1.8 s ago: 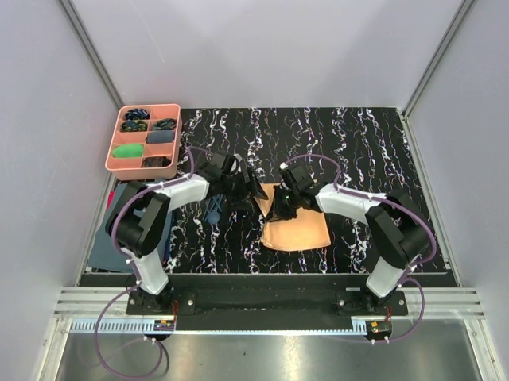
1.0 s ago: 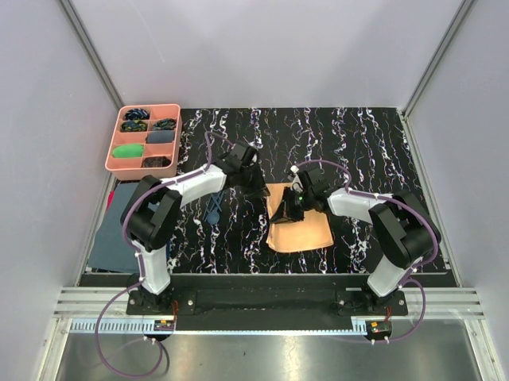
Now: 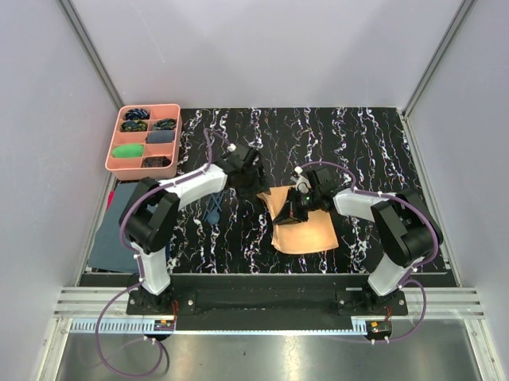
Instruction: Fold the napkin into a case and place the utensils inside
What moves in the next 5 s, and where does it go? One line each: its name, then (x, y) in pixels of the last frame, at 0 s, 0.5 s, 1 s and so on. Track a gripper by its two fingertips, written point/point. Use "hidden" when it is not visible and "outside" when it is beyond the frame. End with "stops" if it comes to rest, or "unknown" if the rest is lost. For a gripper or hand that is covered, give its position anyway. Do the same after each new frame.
robot's left gripper: (254, 197)/(269, 193) (254, 196)/(268, 191) (259, 194)/(266, 192) (255, 193)/(255, 193) (258, 191)/(258, 191) (262, 194)/(262, 194) (260, 196)/(260, 196) (257, 196)/(257, 196) (256, 198)/(256, 198) stops
robot's right gripper: (274, 223)/(274, 223) (274, 222)/(274, 222) (273, 222)/(273, 222) (271, 224)/(271, 224) (271, 229)/(271, 229) (276, 230)/(284, 232) (267, 243)/(286, 239) (265, 254)/(281, 247) (260, 256)/(278, 247) (270, 249)/(272, 248) (257, 252)/(257, 252)

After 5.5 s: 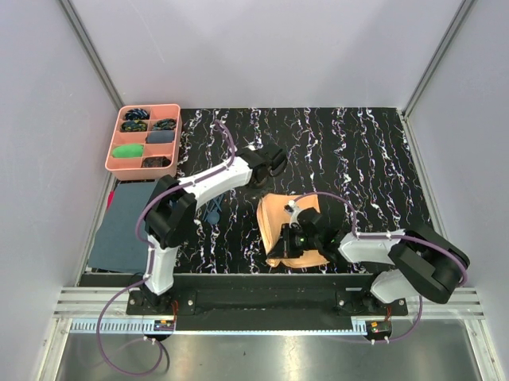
orange cloth napkin: (292, 230) (284, 227) (276, 223) (270, 220) (271, 221) (272, 218) (274, 215) (279, 218) stops
robot's left gripper: (260, 195)/(260, 195) (257, 193)/(257, 193) (240, 188)/(240, 188) (239, 185)/(239, 185) (239, 191)/(239, 191) (241, 184)/(246, 185) (230, 176)/(251, 177) (214, 207)/(232, 204) (195, 200)/(216, 196) (202, 202)/(222, 199) (202, 202)/(221, 199)
robot's right gripper: (269, 256)/(269, 256) (271, 252)/(271, 252) (253, 247)/(253, 247) (256, 241)/(264, 243) (260, 230)/(278, 228) (276, 219)/(293, 221) (286, 213)/(300, 217) (290, 211)/(312, 214) (246, 212)/(267, 210) (241, 218)/(260, 216) (250, 218)/(255, 218)

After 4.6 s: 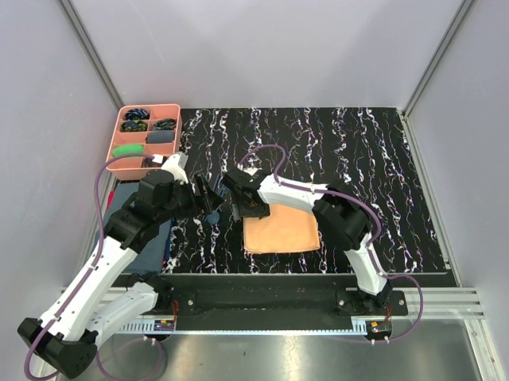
orange cloth napkin: (280, 219) (277, 221) (273, 224) (277, 225) (281, 225) (282, 225) (283, 225) (284, 225) (288, 225) (294, 225) (297, 225)
robot's left gripper: (203, 202)/(222, 199) (202, 203)/(221, 200) (217, 215)/(233, 212) (234, 213)/(241, 210) (236, 222)/(237, 221) (248, 207)/(249, 207) (253, 208)/(254, 208) (259, 209)/(259, 209) (271, 206)/(271, 206) (276, 207)/(276, 207) (278, 209)/(278, 209)
robot's right gripper: (242, 219)/(260, 217) (252, 217)/(254, 217) (247, 221)/(247, 221) (253, 223)/(253, 223) (258, 221)/(258, 221) (257, 221)/(257, 221) (257, 222)/(260, 224) (262, 213)/(270, 216) (272, 214)/(273, 214) (273, 212)/(276, 213) (284, 209)/(290, 211)

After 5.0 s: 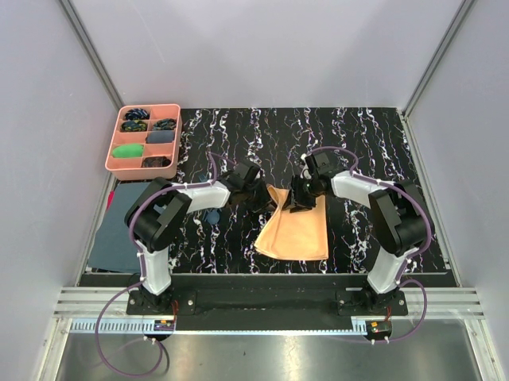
robot's left gripper: (278, 209)/(278, 209) (284, 208)/(284, 208) (287, 213)/(287, 213) (287, 212)/(287, 212) (287, 212)/(287, 212) (274, 215)/(287, 212) (273, 222)/(287, 222) (274, 232)/(278, 232) (283, 234)/(283, 234) (284, 242)/(290, 244) (292, 249)/(301, 252)
robot's right gripper: (284, 209)/(290, 211) (287, 209)/(290, 210) (291, 200)/(299, 203) (288, 201)/(298, 203) (287, 208)/(291, 209) (286, 206)/(286, 206) (286, 205)/(286, 205) (285, 204)/(285, 204) (283, 203)/(283, 203) (284, 206)/(284, 206) (286, 205)/(286, 205)

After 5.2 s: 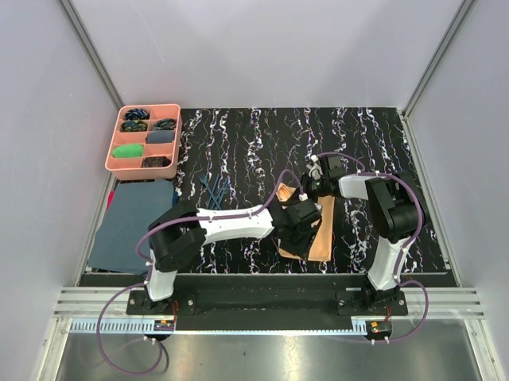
robot's left gripper: (297, 254)/(306, 258) (262, 197)/(273, 198) (241, 190)/(254, 190) (254, 199)/(266, 199) (257, 198)/(267, 199) (255, 200)/(266, 201) (253, 210)/(263, 210) (258, 203)/(266, 202) (263, 198)/(263, 198) (268, 198)/(268, 198) (285, 199)/(285, 199)
robot's right gripper: (286, 205)/(286, 205) (283, 206)/(283, 206) (270, 212)/(270, 212) (268, 213)/(268, 213) (268, 214)/(268, 214) (269, 214)/(269, 214) (269, 214)/(269, 214) (269, 214)/(269, 214) (271, 208)/(279, 212) (286, 198)/(286, 198) (285, 203)/(285, 203)

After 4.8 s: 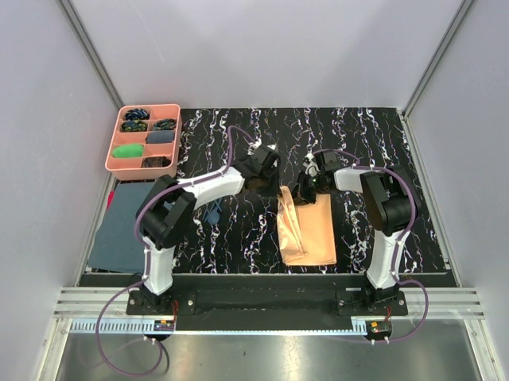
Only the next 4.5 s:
robot's left gripper: (281, 195)/(281, 195) (285, 199)/(285, 199) (286, 199)/(286, 199) (287, 200)/(287, 200) (288, 201)/(288, 201) (286, 202)/(286, 202) (285, 202)/(285, 202) (285, 202)/(285, 202) (284, 202)/(284, 202) (283, 203)/(289, 201)
robot's right gripper: (285, 204)/(285, 204) (287, 201)/(288, 202) (298, 208)/(311, 213) (295, 240)/(308, 245) (298, 247)/(309, 251) (302, 252)/(302, 252) (294, 260)/(294, 260) (285, 217)/(302, 221) (288, 217)/(301, 218) (297, 210)/(298, 210)

